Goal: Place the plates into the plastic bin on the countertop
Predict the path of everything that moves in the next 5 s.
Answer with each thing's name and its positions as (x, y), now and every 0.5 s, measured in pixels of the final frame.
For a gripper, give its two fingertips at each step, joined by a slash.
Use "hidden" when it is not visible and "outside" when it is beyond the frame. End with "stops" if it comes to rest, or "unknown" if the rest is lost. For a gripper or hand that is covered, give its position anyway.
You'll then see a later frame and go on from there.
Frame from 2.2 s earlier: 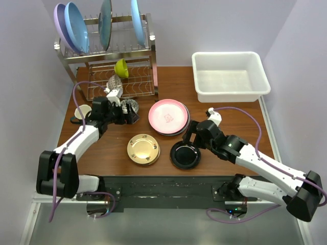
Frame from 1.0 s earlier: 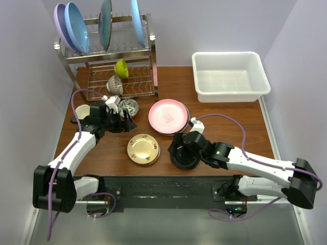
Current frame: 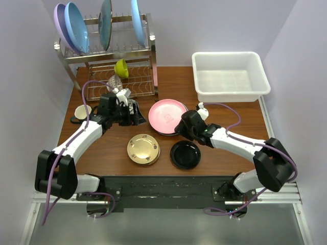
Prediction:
pink plate: (168, 116) (168, 116) (166, 118) (166, 124) (166, 126) (165, 128) (167, 130) (167, 131) (165, 132) (172, 131) (179, 123)
robot's left gripper: (134, 121)/(146, 121) (134, 123)/(145, 122) (133, 124)/(145, 123) (135, 122)/(147, 122) (145, 127)/(152, 126) (151, 129)/(152, 129) (153, 132)/(153, 132) (152, 133)/(153, 133) (148, 132)/(157, 132) (134, 130)/(148, 129) (132, 128)/(146, 128)
robot's right gripper: (176, 128)/(183, 133) (179, 129)/(183, 131) (181, 128)/(181, 128) (184, 129)/(184, 129) (184, 133)/(184, 133) (181, 133)/(184, 135) (178, 130)/(186, 135) (178, 134)/(179, 134) (178, 134)/(179, 135) (185, 135)/(186, 135) (193, 126)/(194, 127)

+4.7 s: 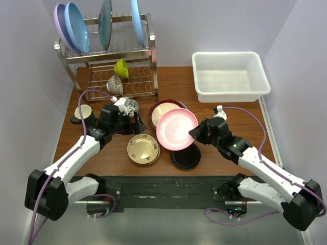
pink plate: (177, 129) (180, 117) (189, 98) (198, 83) (208, 76) (214, 75) (219, 75) (218, 74) (214, 78) stops
robot's left gripper: (132, 128)/(146, 128) (132, 129)/(147, 129) (133, 132)/(147, 132) (132, 129)/(147, 130) (131, 131)/(146, 133) (132, 133)/(146, 135) (133, 134)/(147, 136) (136, 134)/(149, 136) (137, 136)/(150, 138) stops
robot's right gripper: (190, 132)/(192, 133) (194, 120)/(195, 121) (200, 99)/(202, 100) (209, 88)/(210, 89) (220, 80)/(221, 81) (229, 82)/(230, 83) (229, 81)/(229, 82) (227, 80)/(228, 82) (222, 77)/(226, 84) (223, 73)/(230, 85) (226, 61)/(235, 73)

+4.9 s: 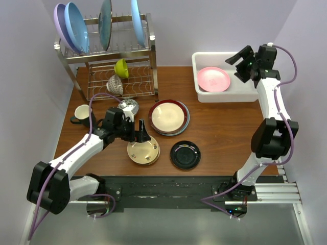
cream plate with dark red rim: (168, 117) (168, 117) (168, 117) (168, 117) (168, 117) (168, 116) (168, 116) (169, 117) (172, 121) (174, 126) (173, 126)
robot's left gripper: (137, 137)/(150, 138) (137, 137)/(150, 139) (137, 137)/(150, 139) (137, 137)/(150, 139) (138, 133)/(151, 135) (138, 133)/(151, 135) (138, 133)/(151, 135) (137, 133)/(151, 134) (138, 132)/(152, 133) (141, 135)/(154, 135) (144, 136)/(156, 135)
robot's right gripper: (226, 61)/(235, 73) (207, 75)/(217, 83) (194, 107)/(201, 112) (181, 118)/(187, 122) (180, 121)/(186, 124) (178, 122)/(184, 125) (180, 123)/(180, 123) (181, 124)/(181, 124) (187, 128)/(187, 129) (190, 133)/(191, 133) (189, 133)/(189, 133)

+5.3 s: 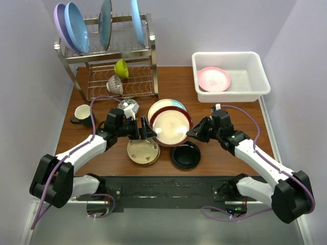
cream plate with dark red rim: (171, 126) (167, 133) (168, 135) (167, 136) (167, 137) (169, 138) (169, 140) (170, 145) (174, 149) (177, 150) (174, 138)
robot's left gripper: (145, 135)/(156, 135) (152, 134)/(154, 134) (153, 135)/(155, 135) (153, 135)/(154, 135) (153, 136)/(155, 136) (155, 138)/(156, 137) (155, 138)/(156, 138) (153, 139)/(159, 139) (144, 132)/(155, 132) (133, 133)/(147, 133) (132, 134)/(147, 134)
robot's right gripper: (187, 134)/(187, 134) (183, 140)/(183, 140) (179, 140)/(184, 143) (178, 139)/(183, 143) (177, 139)/(183, 143) (179, 144)/(183, 146) (179, 144)/(181, 144) (182, 149)/(183, 150) (185, 153)/(187, 153) (188, 154)/(190, 155) (185, 141)/(187, 142)

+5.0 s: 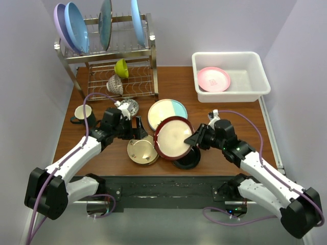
cream plate with dark red rim: (174, 138) (178, 113) (193, 94) (203, 81) (213, 75) (218, 76) (219, 77) (217, 75) (215, 77) stops
robot's right gripper: (185, 141)/(187, 141) (189, 116)/(191, 118) (200, 99)/(202, 101) (212, 86)/(213, 88) (219, 80)/(221, 83) (227, 82)/(228, 85) (225, 81)/(226, 83) (223, 80)/(224, 83) (219, 77)/(220, 81) (217, 72)/(220, 81) (217, 73)/(221, 83)

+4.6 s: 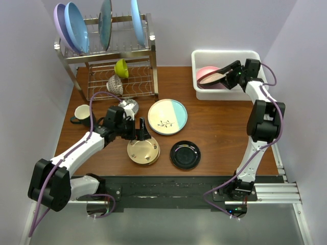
robot's left gripper: (137, 135)/(150, 137) (137, 136)/(151, 137) (138, 136)/(151, 137) (138, 136)/(151, 137) (138, 136)/(151, 137) (138, 131)/(152, 132) (140, 129)/(153, 129) (140, 128)/(154, 128) (140, 129)/(154, 130) (140, 132)/(153, 132) (140, 133)/(154, 133)
robot's right gripper: (217, 72)/(221, 81) (217, 75)/(221, 85) (218, 76)/(223, 86) (220, 73)/(226, 84) (220, 80)/(227, 91) (205, 98)/(214, 108) (194, 113)/(201, 119) (181, 120)/(188, 125) (183, 120)/(186, 122) (185, 121)/(185, 121) (187, 119)/(187, 119)

